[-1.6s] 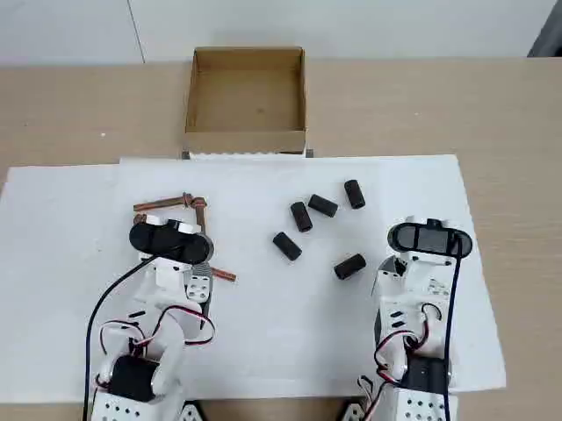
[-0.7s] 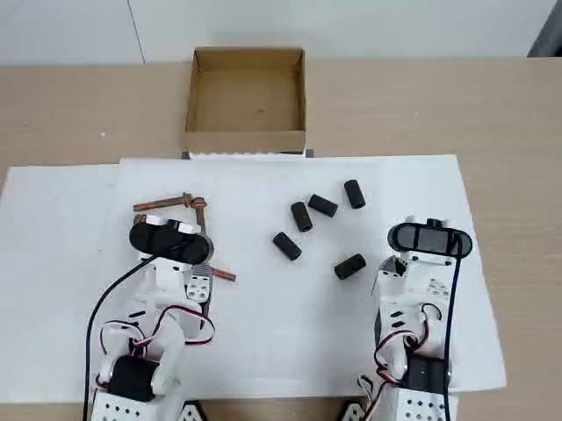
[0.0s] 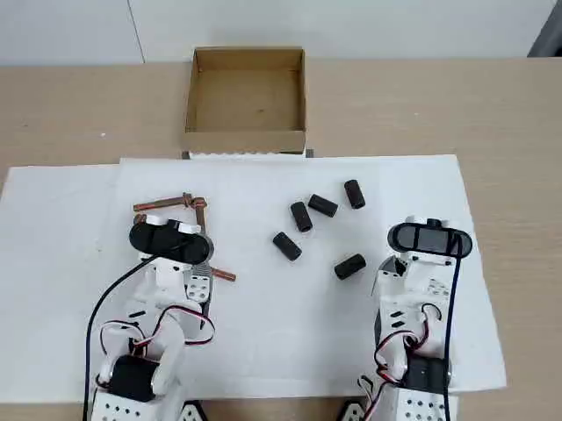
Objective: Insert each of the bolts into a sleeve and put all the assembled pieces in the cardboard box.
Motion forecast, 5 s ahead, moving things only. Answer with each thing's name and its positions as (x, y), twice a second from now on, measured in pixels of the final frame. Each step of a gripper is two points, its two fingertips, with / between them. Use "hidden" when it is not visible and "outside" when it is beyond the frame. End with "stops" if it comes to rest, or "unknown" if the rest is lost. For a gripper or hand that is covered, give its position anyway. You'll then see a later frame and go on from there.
left gripper: (195, 237)/(203, 238) (195, 237)/(203, 238) (195, 237)/(203, 238) (191, 236)/(202, 236) (182, 232)/(199, 232) (164, 218)/(187, 218) (146, 203)/(175, 204) (132, 202)/(167, 202) (130, 207)/(166, 212) (139, 206)/(174, 214) (152, 202)/(185, 210)
right gripper: (400, 246)/(409, 246) (400, 246)/(409, 246) (400, 246)/(409, 246) (400, 246)/(409, 246) (399, 246)/(409, 246) (398, 246)/(409, 246) (397, 246)/(409, 246) (392, 244)/(409, 243) (389, 235)/(416, 233) (375, 215)/(405, 212) (352, 192)/(381, 188)

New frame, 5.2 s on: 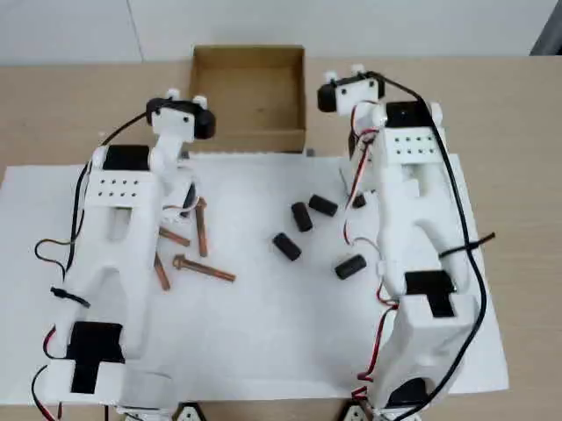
copper flange bolt: (201, 226) (201, 226) (201, 226) (201, 226) (201, 226) (201, 226) (201, 226) (201, 226) (202, 226) (203, 225) (211, 217)
black cylindrical sleeve: (354, 194) (354, 194) (354, 194) (354, 194) (355, 190) (371, 196) (400, 216) (407, 221) (407, 221) (407, 221) (403, 224)
left gripper: (157, 201)/(190, 209) (159, 207)/(192, 215) (159, 207)/(192, 215) (163, 215)/(195, 222) (165, 218)/(197, 225) (169, 209)/(198, 215) (183, 209)/(206, 212) (189, 217)/(210, 220) (193, 217)/(211, 220) (197, 215)/(210, 217) (207, 204)/(218, 206)
right gripper: (342, 182)/(371, 178) (336, 189)/(365, 185) (336, 195)/(364, 189) (341, 197)/(363, 191) (345, 193)/(364, 188) (362, 197)/(380, 193) (391, 216)/(410, 213) (397, 221)/(416, 218) (397, 221)/(416, 218) (397, 221)/(416, 218) (394, 226)/(413, 223)

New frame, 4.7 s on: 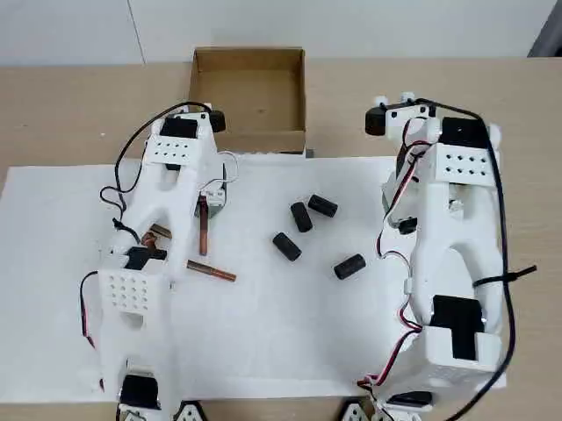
copper flange bolt: (204, 225) (216, 212) (228, 198) (230, 206) (224, 216) (228, 217) (234, 215) (240, 215) (246, 223) (259, 244) (264, 247)
black cylindrical sleeve: (407, 221) (401, 227) (395, 232) (379, 231) (303, 243) (278, 247) (269, 248) stops
left gripper: (198, 215)/(209, 217) (212, 197)/(223, 199) (226, 179)/(238, 182) (223, 184)/(238, 187) (207, 199)/(224, 197) (208, 200)/(224, 196) (213, 198)/(230, 192) (218, 198)/(235, 191) (224, 206)/(241, 200) (243, 231)/(260, 228) (247, 235)/(264, 238)
right gripper: (397, 221)/(416, 218) (391, 229)/(410, 226) (386, 238)/(404, 233) (369, 237)/(388, 234) (296, 250)/(312, 241) (272, 255)/(287, 243) (264, 257)/(278, 244) (257, 258)/(271, 245) stops

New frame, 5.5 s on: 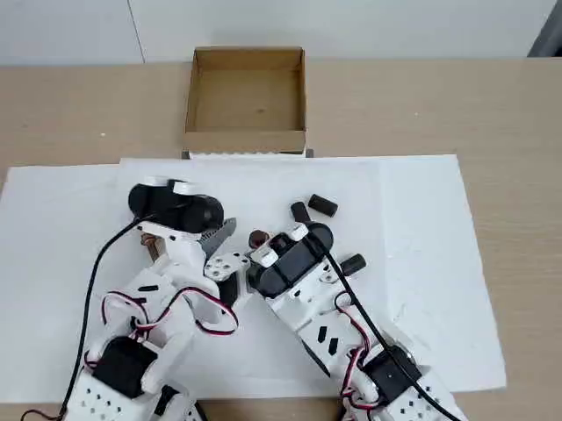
copper flange bolt: (268, 254) hidden (323, 241) hidden hidden hidden hidden (275, 118) hidden hidden hidden
black cylindrical sleeve: (267, 252) hidden (323, 243) hidden hidden hidden hidden hidden hidden hidden hidden
left gripper: (233, 220)/(261, 254) (191, 205)/(204, 203) (167, 239)/(179, 240) (169, 247)/(181, 248) (172, 255)/(183, 256) stops
right gripper: (260, 258)/(275, 245) (281, 248)/(298, 239) (313, 240)/(331, 235) (295, 188)/(312, 181) (277, 135)/(292, 126) (268, 118)/(284, 105) (267, 123)/(284, 107) (269, 128)/(289, 111) (279, 165)/(301, 149) (300, 200)/(322, 184) (313, 210)/(331, 194)

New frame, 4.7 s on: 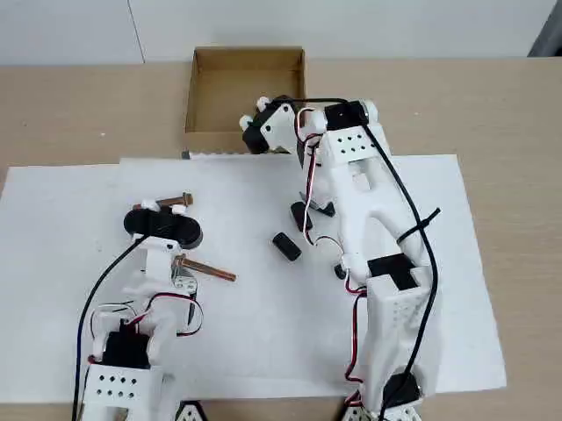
left gripper: (173, 258)/(184, 260) (173, 258)/(184, 260) (173, 258)/(184, 260) (173, 258)/(184, 260) (169, 255)/(181, 257) (161, 249)/(174, 251) (139, 246)/(162, 243) (137, 254)/(161, 250) (137, 258)/(160, 254) (138, 251)/(162, 246) (141, 255)/(162, 250)
right gripper: (310, 208)/(333, 192) (314, 211)/(330, 195) (319, 210)/(330, 195) (326, 197)/(338, 183) (336, 206)/(350, 194) (350, 247)/(366, 238) (374, 268)/(392, 261) (396, 275)/(414, 271) (413, 278)/(431, 275) stops

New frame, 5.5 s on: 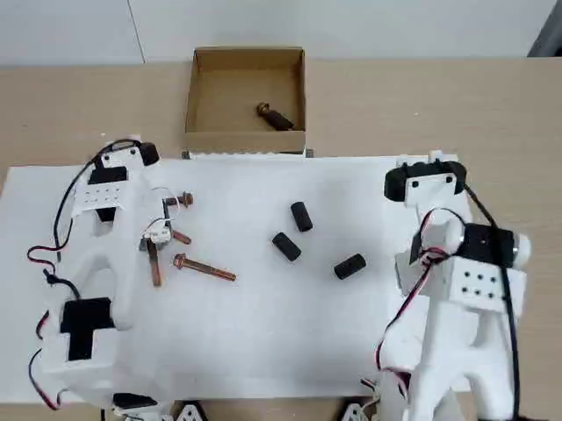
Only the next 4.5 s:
copper flange bolt: (153, 258) (155, 223) (173, 227) (190, 232) (207, 237) (227, 226) (239, 231) (248, 240) (256, 247) (264, 255)
black cylindrical sleeve: hidden (414, 255) (369, 255) (323, 255) (278, 254) (266, 263) (266, 264) hidden hidden hidden
left gripper: (145, 248)/(157, 246) (149, 205)/(162, 205) (162, 212)/(176, 210) (174, 219)/(190, 214) (187, 225)/(204, 218) (204, 217)/(223, 208) (219, 220)/(237, 212) (230, 228)/(248, 222) (240, 236)/(257, 232) (249, 243)/(267, 241)
right gripper: (407, 283)/(426, 281) (405, 264)/(424, 260) (360, 263)/(378, 257) (315, 263)/(332, 254) (270, 262)/(286, 252) (259, 272)/(275, 259) (258, 272)/(275, 259) (259, 270)/(275, 258) stops

